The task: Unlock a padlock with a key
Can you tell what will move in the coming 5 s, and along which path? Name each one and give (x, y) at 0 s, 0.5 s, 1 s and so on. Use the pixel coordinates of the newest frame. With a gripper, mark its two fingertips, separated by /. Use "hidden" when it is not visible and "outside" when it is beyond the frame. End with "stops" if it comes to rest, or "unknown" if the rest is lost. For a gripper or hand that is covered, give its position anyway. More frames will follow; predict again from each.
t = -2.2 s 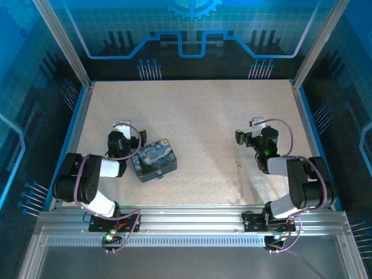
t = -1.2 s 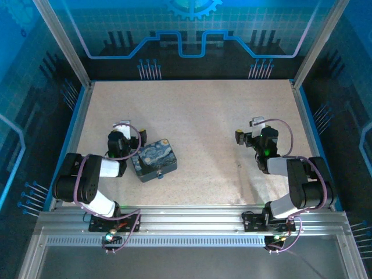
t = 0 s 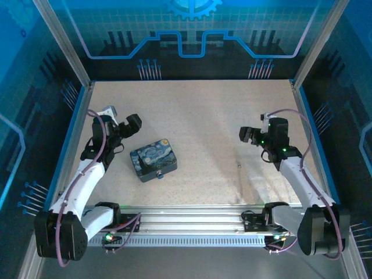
robot's left gripper: (117, 125)/(134, 117) (154, 143)/(170, 136) (161, 143)/(177, 136) (161, 141)/(178, 134) (162, 140)/(178, 134) (161, 141)/(178, 134) (161, 141)/(178, 134) (160, 140)/(177, 134) (159, 139)/(175, 133) stops
robot's right gripper: (245, 128)/(264, 132) (239, 154)/(253, 158) (234, 163)/(243, 163) (236, 164)/(242, 164) (237, 167)/(242, 167) (237, 167)/(241, 167) (240, 167)/(240, 167) (240, 162)/(240, 162) (238, 155)/(244, 155) (236, 156)/(241, 156) (234, 158)/(238, 158)

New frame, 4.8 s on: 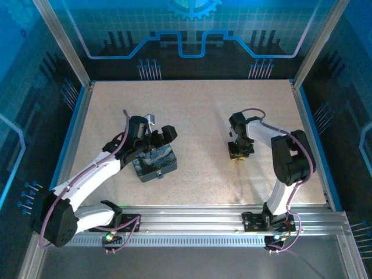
small silver key: (241, 159) (239, 160) (236, 158) (222, 150) (203, 144) (189, 143) (185, 140) (185, 139) (184, 138) (184, 137) (181, 132)
robot's left gripper: (157, 139)/(173, 132) (157, 139)/(173, 132) (157, 139)/(173, 132) (166, 140)/(176, 126) (179, 140)/(180, 122) (187, 137)/(186, 120) (189, 138)/(188, 121) (187, 138)/(185, 123) (185, 137)/(184, 127) (184, 134)/(183, 131) (183, 133)/(183, 133)
robot's right gripper: (234, 158)/(239, 157) (235, 159)/(237, 159) (235, 157)/(236, 157) (222, 143)/(222, 143) (203, 136)/(204, 136) (189, 137)/(189, 137) (185, 135)/(186, 135) stops

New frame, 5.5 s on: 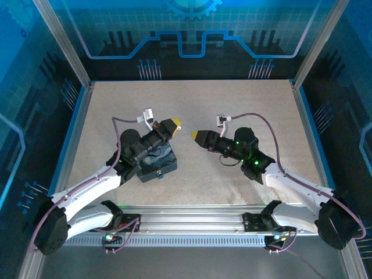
small silver key: (178, 126) (182, 125) (181, 125) (181, 125) (180, 125) (180, 125) hidden hidden hidden hidden (180, 134)
robot's left gripper: (177, 119)/(177, 119) (181, 117)/(181, 117) (180, 116)/(180, 116) (180, 116)/(180, 116) (179, 116)/(179, 116) (168, 120)/(173, 116) (160, 127)/(167, 117) (167, 136)/(172, 126) (172, 136)/(175, 131) (174, 133)/(174, 133) (177, 128)/(177, 128)
robot's right gripper: (193, 132)/(196, 134) (184, 123)/(186, 124) (186, 125)/(187, 125) (184, 126)/(185, 127) (182, 125)/(182, 125) (186, 127)/(186, 127) (193, 132)/(193, 132) (186, 132)/(187, 132) (180, 135)/(181, 134) (180, 136)/(181, 134) (195, 141)/(203, 128)

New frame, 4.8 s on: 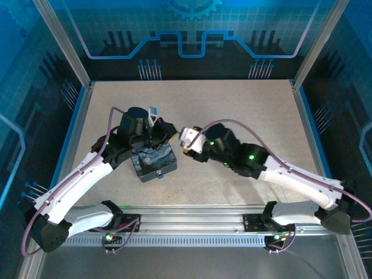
small silver key: (178, 133) (182, 135) (186, 137) (186, 137) (187, 137) (193, 140) (203, 144) (209, 148) (211, 152) (214, 155) (215, 157)
blue Starry Night tin box: (153, 160) (153, 160) (153, 160) (153, 160) (153, 160) (153, 160) (153, 160) (154, 159) (155, 157) (159, 153) (176, 146)
small blue padlock: (160, 176) (160, 176) (160, 176) (160, 176) (160, 176) (160, 176) (160, 176) (160, 174) (159, 171) (162, 168) (176, 161)
robot's left gripper: (175, 130)/(175, 130) (181, 129)/(182, 129) (183, 131)/(184, 132) (184, 132)/(184, 132) (184, 132)/(184, 132) (170, 126)/(183, 127) (149, 134)/(168, 129) (147, 144)/(167, 139) (144, 146)/(163, 141) (151, 141)/(169, 139) (172, 133)/(190, 137)
robot's right gripper: (185, 144)/(191, 132) (196, 139)/(201, 129) (190, 138)/(192, 133) (187, 137)/(187, 135) (187, 136)/(187, 136) (194, 138)/(194, 138) (205, 146)/(205, 146) (210, 146)/(210, 146) (213, 151)/(214, 150) (215, 156)/(216, 156) (217, 157)/(217, 157)

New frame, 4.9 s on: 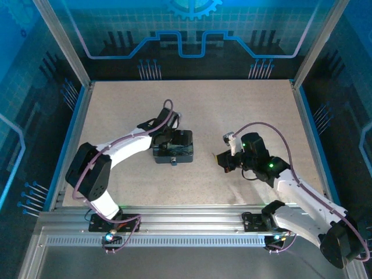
small silver key: (214, 156) (216, 160) (213, 159) (205, 146) (198, 135) (196, 138) (194, 141) stops
blue Starry Night tin box: (173, 147) (186, 143) stops
small blue padlock: (174, 163) (184, 157) (185, 157) (185, 157) (185, 157) (183, 157) (180, 158) stops
robot's left gripper: (169, 134)/(187, 137) (185, 129)/(202, 136) (176, 127)/(193, 134) (163, 161)/(179, 163) (167, 160)/(182, 161) (170, 159)/(183, 160) (169, 158)/(181, 160) (171, 157)/(182, 160) (173, 155)/(183, 159) (176, 154)/(183, 157) (178, 155)/(184, 157)
robot's right gripper: (216, 156)/(216, 156) (218, 161)/(219, 161) (214, 160)/(214, 160) (202, 146)/(202, 146) (199, 136)/(199, 136) (198, 138)/(198, 138) (195, 144)/(195, 144) stops

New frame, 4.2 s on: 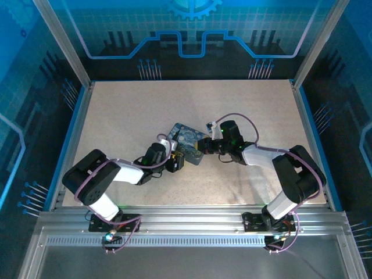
small silver key: (195, 142) (195, 142) (195, 142) (196, 145) (198, 150) (199, 155) (196, 161) (192, 166) (191, 166) (190, 164) (189, 162)
robot's left gripper: (174, 155)/(183, 158) (176, 154)/(183, 157) (179, 156)/(186, 159) (181, 157)/(185, 158) (180, 158)/(185, 159) (182, 157)/(186, 157) stops
robot's right gripper: (196, 145)/(196, 145) (196, 145)/(196, 145) (196, 145)/(196, 145) (196, 145)/(196, 145) (199, 142)/(199, 142) (201, 160)/(201, 160) (194, 171)/(194, 171) (193, 169)/(193, 169) (193, 166)/(193, 166) (193, 164)/(193, 164) (191, 163)/(192, 163)

